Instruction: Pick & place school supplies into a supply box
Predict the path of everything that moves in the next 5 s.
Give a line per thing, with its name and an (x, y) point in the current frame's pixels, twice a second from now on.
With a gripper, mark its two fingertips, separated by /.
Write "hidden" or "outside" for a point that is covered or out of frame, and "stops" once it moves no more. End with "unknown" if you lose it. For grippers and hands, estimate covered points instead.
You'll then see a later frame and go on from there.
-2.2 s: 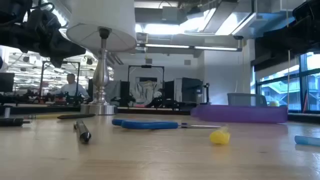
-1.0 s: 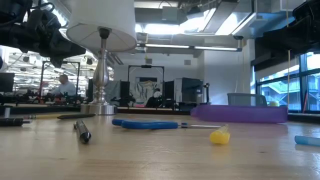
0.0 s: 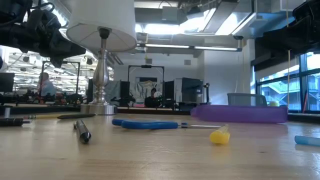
robot's left gripper: (85, 52)/(85, 52) (85, 52)/(85, 52) (85, 52)/(85, 52) (85, 52)/(85, 52) (85, 52)/(85, 52) (85, 52)/(85, 52) (86, 49)/(86, 49) (86, 49)/(86, 49) (86, 47)/(86, 47) stops
robot's right gripper: (263, 36)/(256, 40) (263, 36)/(256, 40) (270, 12)/(261, 21) (257, 45)/(258, 54) outside outside outside outside outside outside outside

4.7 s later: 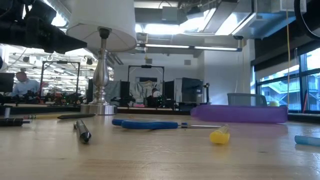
yellow pen: hidden hidden (296, 93) (250, 59) (233, 85) hidden hidden hidden hidden hidden hidden
robot's right gripper: outside outside outside (259, 65)/(261, 65) (253, 87)/(253, 86) (241, 105)/(240, 105) (250, 121)/(249, 120) (243, 116)/(242, 114) (237, 96)/(238, 96) (220, 55)/(221, 58) (233, 36)/(222, 46)

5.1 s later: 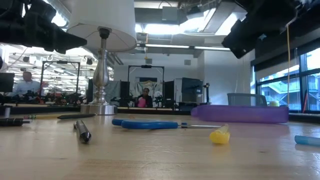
yellow wooden pencil: (53, 116) (53, 116) (53, 116) (53, 116) (53, 116) (53, 116) (53, 116) (52, 116) (49, 117) (54, 110) (93, 76)
robot's left gripper: (86, 43)/(86, 42) (87, 43)/(83, 39) (87, 45)/(84, 38) (84, 27)/(76, 18) (72, 64)/(66, 59) (46, 102)/(47, 101) (31, 115)/(34, 116) (25, 120)/(28, 121) (23, 121)/(24, 121) (37, 115)/(37, 115) (50, 106)/(50, 106)
robot's right gripper: (234, 32)/(224, 44) (230, 29)/(223, 41) (231, 35)/(222, 42) (233, 41)/(224, 47) (222, 47)/(216, 53) (223, 49)/(217, 54) (227, 56)/(220, 60) (228, 59)/(221, 62) (232, 65)/(225, 68) (234, 69)/(227, 71) (228, 76)/(226, 79)

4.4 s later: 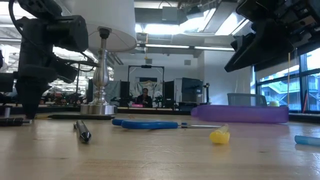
yellow wooden pencil: (46, 117) (85, 83) (124, 48) (156, 17) (156, 2) (156, 1) (156, 1) (156, 1) (174, 6) (226, 72) (237, 91)
robot's left gripper: (30, 118)/(30, 118) (45, 109)/(46, 109) (105, 84)/(105, 83) (150, 32)/(149, 32) (154, 16)/(153, 16) (153, 16)/(153, 16) (153, 18)/(153, 18) (151, 25)/(150, 24) (131, 60)/(129, 59) (124, 67)/(121, 66) (119, 70)/(116, 68)
robot's right gripper: (234, 68)/(226, 70) (227, 72)/(225, 75) (223, 56)/(219, 60) (205, 15)/(202, 21) outside outside outside outside (172, 18)/(172, 18) (228, 76)/(228, 76) (242, 96)/(241, 96)

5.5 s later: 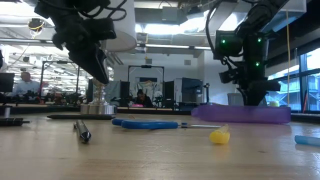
robot's left gripper: (108, 84)/(105, 83) (101, 101)/(99, 102) (94, 103)/(90, 105) (48, 105)/(40, 95) (31, 107)/(14, 102) (24, 124)/(5, 128) (24, 122)/(9, 125) (34, 115)/(33, 115) (44, 98)/(44, 98) (43, 99)/(38, 96) (24, 101)/(12, 95)
robot's right gripper: (248, 115)/(248, 115) (249, 116)/(248, 115) (232, 97)/(232, 96) (218, 78)/(219, 78) (220, 81)/(221, 81) (220, 81)/(221, 81) (213, 77)/(215, 78) (197, 43)/(196, 46) (199, 39)/(197, 43) (201, 41)/(199, 45) (203, 44)/(201, 48)

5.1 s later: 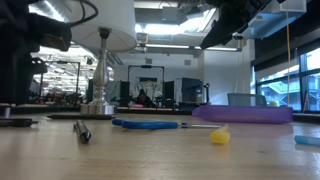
black and gray click pen: (9, 123) (9, 121) (8, 121) (10, 120) (45, 85) (131, 20) (145, 6) (149, 3) (154, 3) (157, 5) (166, 36)
robot's left gripper: (21, 106)/(9, 101) (7, 128)/outside (3, 129)/(1, 130) (14, 122)/(12, 122) (80, 75)/(78, 74) (149, 7)/(148, 6) outside outside outside outside (142, 20)/(138, 18)
robot's right gripper: (203, 44)/(201, 48) (203, 44)/(201, 48) (203, 45)/(201, 48) (210, 53)/(208, 56) (198, 45)/(194, 48) (168, 35)/(164, 38) (157, 17)/(152, 21) outside outside outside (158, 50)/(158, 50)

